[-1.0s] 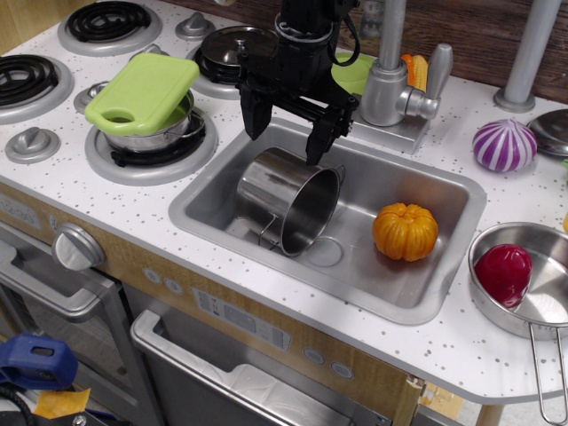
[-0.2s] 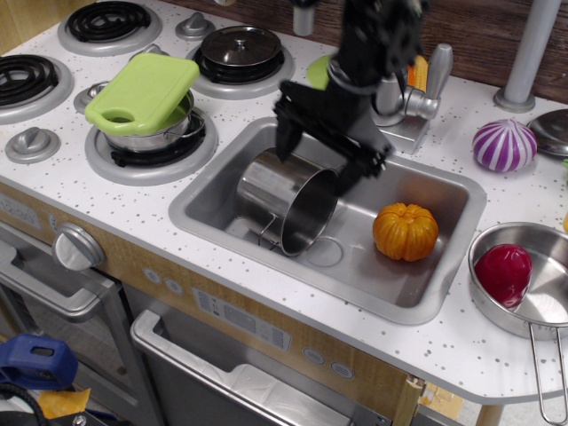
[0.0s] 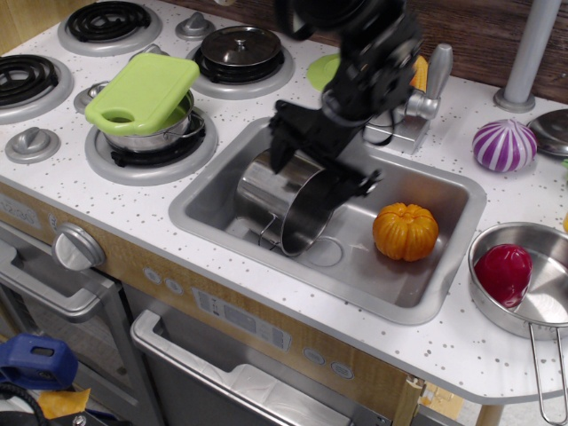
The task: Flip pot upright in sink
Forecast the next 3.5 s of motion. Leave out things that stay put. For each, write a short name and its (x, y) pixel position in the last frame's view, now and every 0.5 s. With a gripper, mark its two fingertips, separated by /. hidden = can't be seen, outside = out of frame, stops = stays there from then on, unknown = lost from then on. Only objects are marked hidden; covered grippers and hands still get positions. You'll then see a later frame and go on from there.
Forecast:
steel pot: (288, 201) (289, 199) (291, 193) (300, 199) (322, 220) (311, 221) (300, 223) (299, 225)
black robot gripper: (276, 171)/(327, 209) (256, 187)/(300, 226) (251, 192)/(292, 235) (247, 195)/(270, 218) (265, 202)/(278, 216) (256, 201)/(275, 212) (248, 199)/(272, 208) (248, 200)/(304, 219)

